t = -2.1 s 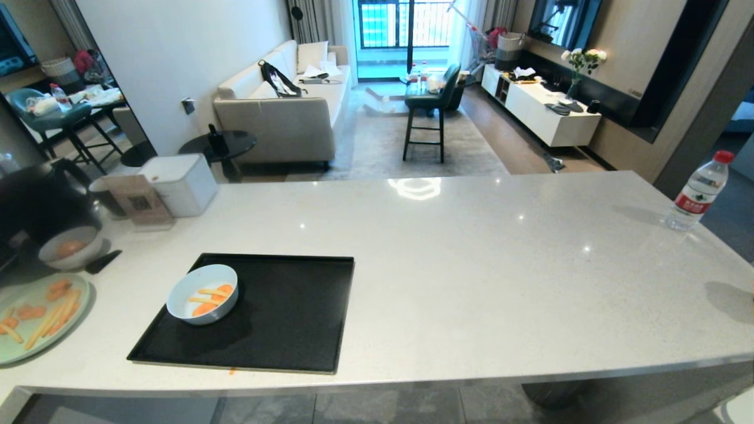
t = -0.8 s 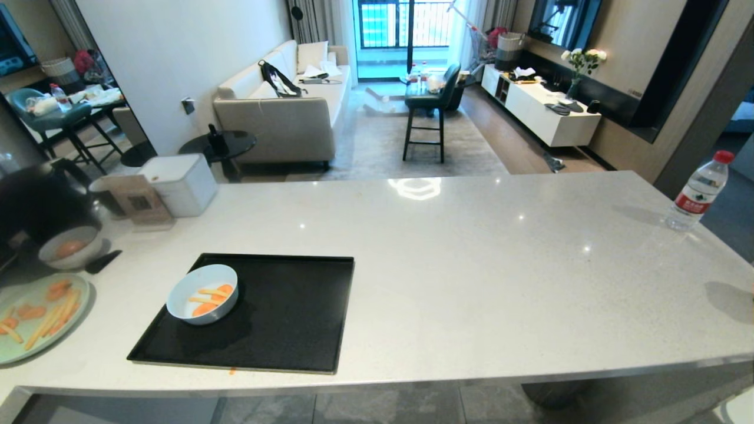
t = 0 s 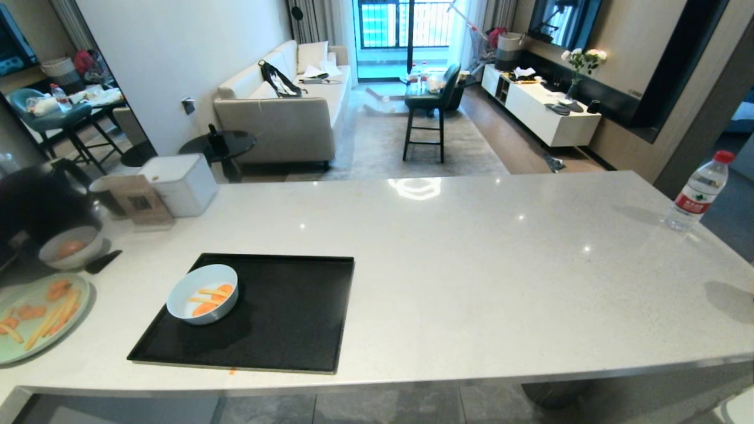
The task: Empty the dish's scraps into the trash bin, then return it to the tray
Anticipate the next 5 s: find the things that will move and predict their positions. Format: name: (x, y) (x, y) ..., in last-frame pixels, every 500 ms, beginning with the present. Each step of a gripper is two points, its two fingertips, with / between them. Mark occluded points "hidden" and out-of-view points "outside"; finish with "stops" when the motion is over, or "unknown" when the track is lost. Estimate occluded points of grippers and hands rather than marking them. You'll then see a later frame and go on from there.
robot's left gripper: outside (89, 238)/(91, 239) (155, 247)/(191, 253) (174, 245)/(220, 253) (147, 256)/(196, 269) (137, 256)/(188, 272) (135, 269)/(187, 285) (144, 271)/(194, 286) (150, 267)/(198, 282) (155, 274)/(194, 286) (172, 294)/(175, 295)

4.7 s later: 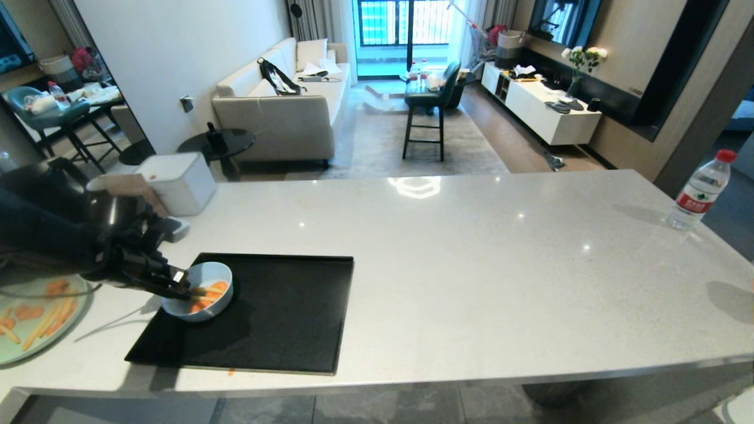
light blue bowl with food scraps: (198, 292) (195, 293) (198, 292) (200, 296) (195, 306) (163, 330) (128, 371) (123, 396) (132, 409) stops
robot's left gripper: (160, 278)/(189, 287) (170, 300)/(174, 302) (172, 295)/(175, 296) (176, 288)/(179, 288) (170, 300)/(173, 300) (140, 320)/(143, 320) (81, 363)/(84, 363) outside stops

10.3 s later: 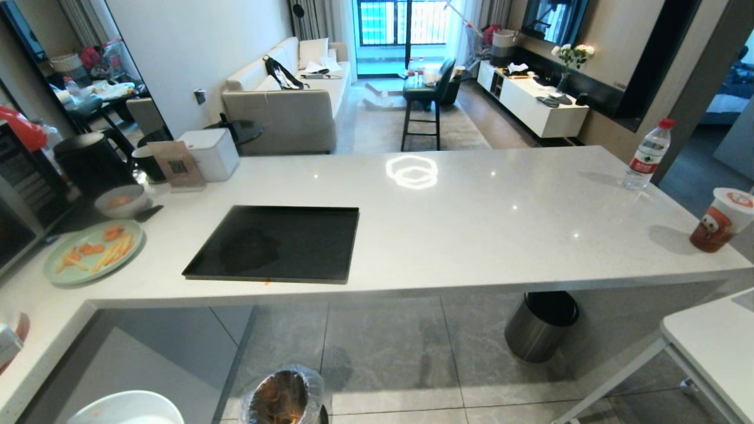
light blue bowl with food scraps: (126, 411) (130, 413) (132, 416) (132, 416) (132, 416) (133, 417) (137, 419) (143, 420) stops

